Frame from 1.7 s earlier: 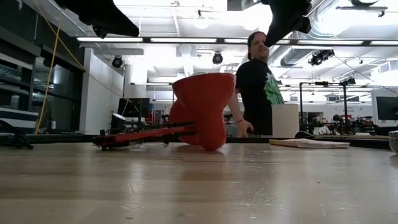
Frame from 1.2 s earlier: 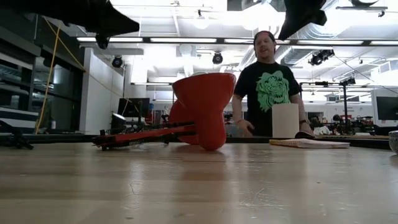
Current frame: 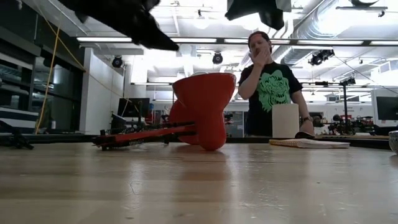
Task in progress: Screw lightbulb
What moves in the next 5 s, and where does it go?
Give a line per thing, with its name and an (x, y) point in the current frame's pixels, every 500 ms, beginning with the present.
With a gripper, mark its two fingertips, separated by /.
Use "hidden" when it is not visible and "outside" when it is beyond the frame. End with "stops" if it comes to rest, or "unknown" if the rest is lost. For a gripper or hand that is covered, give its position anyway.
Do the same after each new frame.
white light bulb: (203, 91) (204, 91) (205, 91) (206, 91) (207, 90) (207, 90) (208, 91) (212, 92) (223, 93) (232, 93) (232, 93)
red desk lamp: (188, 115) (189, 115) (189, 115) (190, 115) (190, 116) (190, 116) (191, 116) (193, 116) (199, 117) (205, 118) (205, 118)
robot's left gripper: (178, 42)/(178, 42) (203, 69)/(203, 69) (202, 78)/(202, 78) (194, 84)/(194, 84) (182, 69)/(182, 69) (189, 73)/(189, 73) (202, 73)/(202, 73) (199, 75)/(199, 75) (193, 65)/(193, 65) (208, 50)/(208, 50) (233, 78)/(233, 78)
robot's right gripper: (227, 19)/(227, 19) (199, 54)/(199, 54) (195, 74)/(195, 74) (209, 82)/(209, 82) (234, 74)/(234, 74) (211, 41)/(211, 41) (192, 64)/(192, 64) (208, 80)/(208, 80) (226, 74)/(226, 74) (233, 46)/(233, 46) (234, 73)/(234, 73)

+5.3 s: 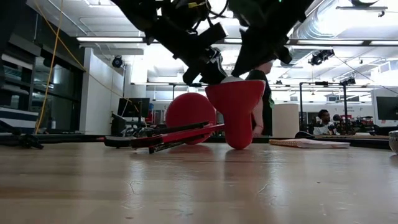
white light bulb: (233, 93) (233, 94) (233, 94) (232, 91) (230, 90) (230, 90) (230, 90) (231, 90) (239, 92) (243, 93) (243, 93)
robot's left gripper: (233, 80)/(233, 80) (231, 83)/(231, 83) (230, 84)/(230, 84) (216, 81)/(216, 81) (212, 42)/(212, 42) (219, 68)/(219, 68) (225, 76)/(225, 76) (225, 78)/(225, 78) (207, 63)/(207, 63) (226, 45)/(226, 45) (240, 68)/(240, 68)
robot's right gripper: (233, 76)/(233, 76) (228, 79)/(228, 79) (228, 87)/(228, 87) (242, 85)/(242, 85) (246, 53)/(246, 53) (227, 57)/(227, 57) (223, 67)/(223, 67) (228, 83)/(228, 83) (254, 74)/(254, 74) (253, 47)/(253, 47) (238, 64)/(238, 64)

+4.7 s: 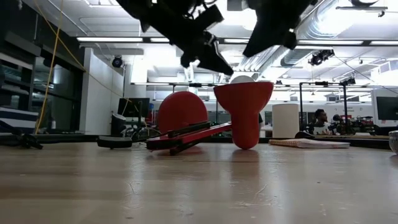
white light bulb: (243, 93) (243, 93) (245, 93) (246, 93) (248, 92) (241, 89) (231, 86) (231, 86) (231, 86) (235, 87) (235, 85)
red desk lamp: (211, 117) (211, 117) (212, 117) (213, 117) (212, 117) (205, 116) (199, 114) stops
robot's left gripper: (232, 64)/(232, 64) (241, 65)/(241, 65) (243, 71)/(243, 71) (242, 81)/(242, 81) (232, 85)/(232, 85) (218, 78)/(218, 78) (213, 62)/(213, 62) (231, 61)/(231, 61) (230, 68)/(230, 68) (223, 77)/(223, 77) (213, 72)/(213, 72)
robot's right gripper: (245, 56)/(245, 56) (242, 67)/(242, 67) (243, 80)/(243, 80) (240, 90)/(240, 90) (256, 89)/(256, 89) (256, 77)/(256, 77) (249, 45)/(249, 45) (227, 45)/(227, 45) (220, 68)/(221, 68) (241, 77)/(241, 77) (260, 61)/(260, 61)

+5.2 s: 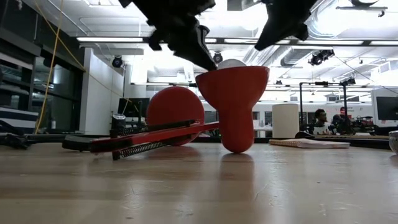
white light bulb: (233, 83) (233, 83) (237, 85) (238, 87) (236, 88) (236, 88) (236, 88) (236, 88) (236, 88) (236, 74) (238, 39)
robot's left gripper: (215, 63)/(215, 63) (227, 55)/(227, 55) (219, 64)/(219, 64) (220, 70)/(220, 70) (217, 72)/(217, 72) (214, 59)/(214, 59) (176, 15)/(176, 15) (172, 4)/(172, 4) (168, 10)/(168, 10) (167, 11)/(167, 11) (164, 15)/(164, 15)
robot's right gripper: (257, 50)/(257, 50) (220, 39)/(220, 39) (231, 62)/(231, 62) (233, 68)/(233, 68) (226, 46)/(226, 46) (243, 33)/(243, 33) (237, 32)/(236, 40) (233, 57)/(227, 61) (240, 89)/(231, 86) (234, 90)/(228, 87) (226, 69)/(221, 67)

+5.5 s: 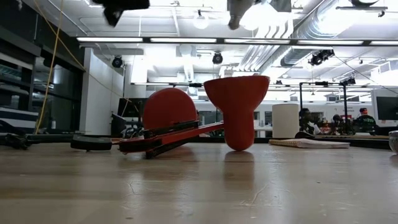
white light bulb: (239, 4) (250, 1) (300, 2) (297, 52) (294, 92) (294, 103) (310, 128) (314, 133) (318, 139) (236, 139) (190, 138)
robot's left gripper: outside (117, 33)/(117, 33) (114, 60)/(114, 60) (102, 52)/(102, 52) (104, 54)/(104, 54) (101, 64)/(101, 64) (100, 63)/(100, 63) (100, 63)/(100, 63) (98, 65)/(98, 65) (98, 66)/(98, 66) (87, 25)/(87, 25)
robot's right gripper: outside/(239, 8) outside outside/(299, 4) (325, 28)/(322, 49) (287, 88)/(287, 99) (284, 91)/(286, 105) (278, 77)/(277, 101) (268, 53)/(268, 80) (274, 95)/(276, 113) (283, 115)/(287, 132) (300, 82)/(300, 105)

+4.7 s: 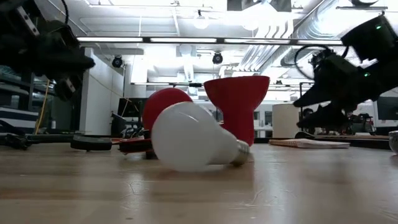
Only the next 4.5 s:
robot's left gripper: (93, 56)/(93, 56) (87, 27)/(87, 27) (87, 34)/(87, 34) stops
robot's right gripper: (291, 107)/(294, 126) (305, 60)/(301, 86) (313, 32)/(304, 62) (311, 43)/(304, 71) stops

